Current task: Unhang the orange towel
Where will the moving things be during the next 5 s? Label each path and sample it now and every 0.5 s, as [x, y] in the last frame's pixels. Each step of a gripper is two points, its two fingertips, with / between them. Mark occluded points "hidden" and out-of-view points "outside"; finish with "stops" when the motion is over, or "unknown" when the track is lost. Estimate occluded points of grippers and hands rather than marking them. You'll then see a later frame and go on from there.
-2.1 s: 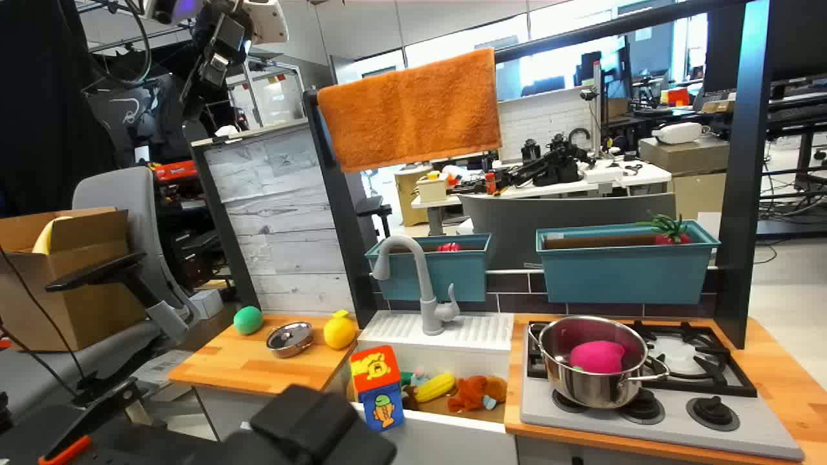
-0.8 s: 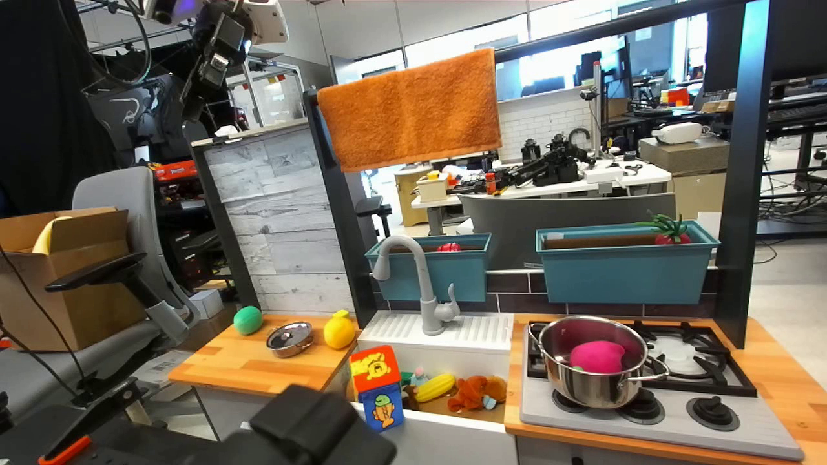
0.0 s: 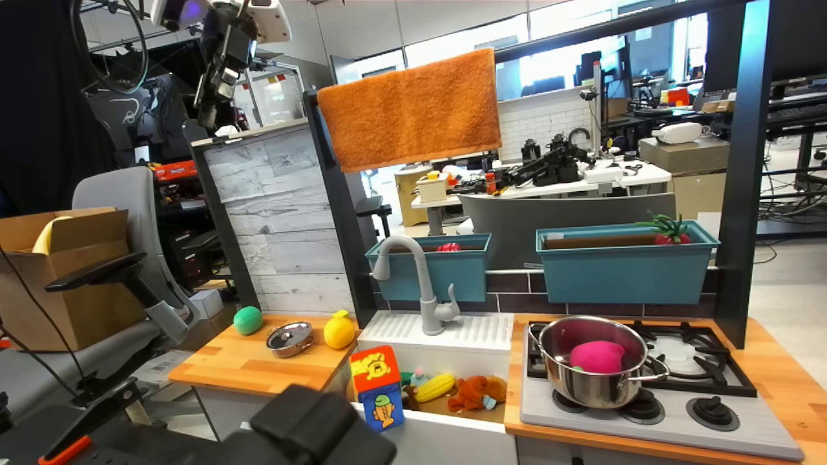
gripper: [223, 98]/[205, 125] [269, 120]/[255, 129] [283, 108]/[271, 111] [287, 98]/[278, 98] [328, 86]/[330, 83] [376, 115]/[382, 108] [370, 114]/[373, 109] [358, 112]/[364, 105] [347, 103]/[352, 97] stops

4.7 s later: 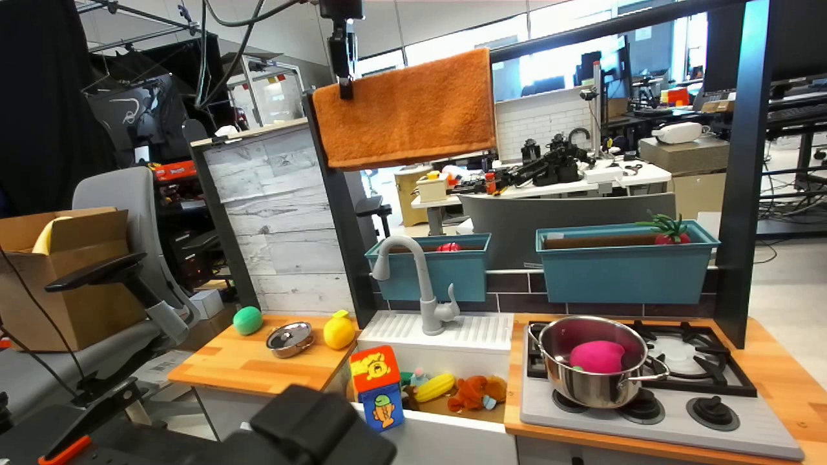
gripper: [346, 99]/[349, 97] [346, 98]/[349, 95] [346, 97]/[348, 94] [341, 92]/[343, 88] [314, 66]/[315, 65] [315, 75]/[319, 70] [327, 84]/[332, 79] [334, 91]/[337, 86] [340, 89]/[340, 89] [340, 89]/[340, 88] [338, 83]/[341, 78]

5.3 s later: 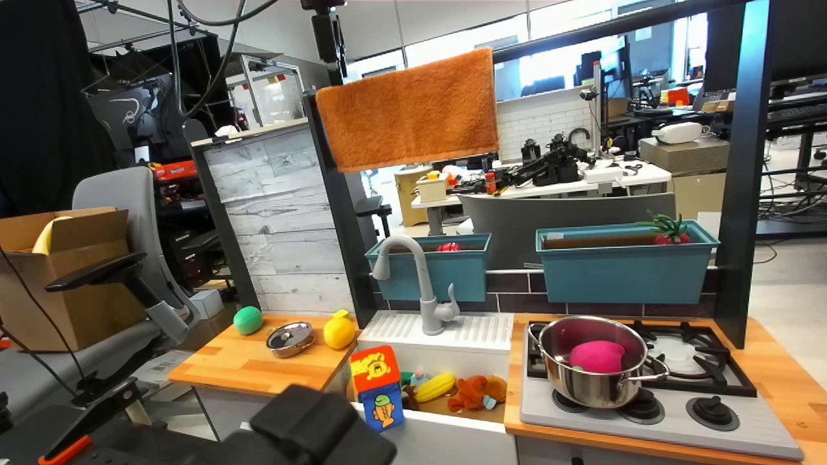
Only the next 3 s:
orange towel: [411, 112] [411, 112] [406, 112] [399, 111] [350, 154] [291, 208] [330, 254]
gripper: [338, 86]/[342, 79] [345, 100]/[348, 93] [345, 92]/[346, 89] [343, 86]/[344, 86] [296, 92]/[296, 93] [275, 126]/[275, 127] [320, 196]/[320, 196]

